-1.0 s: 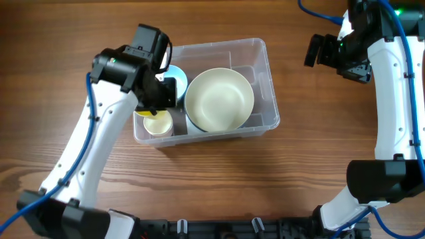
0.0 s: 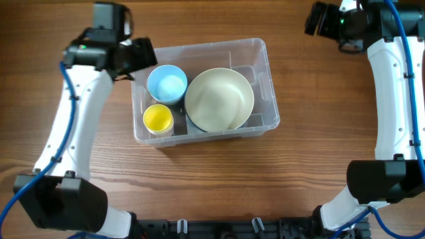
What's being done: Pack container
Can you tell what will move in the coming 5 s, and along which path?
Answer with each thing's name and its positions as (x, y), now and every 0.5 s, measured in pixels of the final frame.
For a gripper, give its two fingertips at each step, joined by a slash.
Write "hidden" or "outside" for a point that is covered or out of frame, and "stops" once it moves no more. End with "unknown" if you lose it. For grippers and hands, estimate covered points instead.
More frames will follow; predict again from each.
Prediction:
robot's left gripper: (123, 63)/(152, 54) (75, 72)/(107, 53) (95, 131)/(134, 124) (96, 136)/(135, 131) (96, 136)/(135, 131) (96, 136)/(135, 131) (96, 136)/(135, 131) (92, 152)/(132, 147) (100, 125)/(136, 122) (110, 128)/(144, 127) (110, 128)/(144, 127)
robot's right gripper: (308, 20)/(344, 29) (322, 11)/(362, 20) (327, 100)/(366, 111) (321, 113)/(358, 123) (315, 128)/(352, 132) (303, 120)/(341, 114) (296, 125)/(332, 119) stops

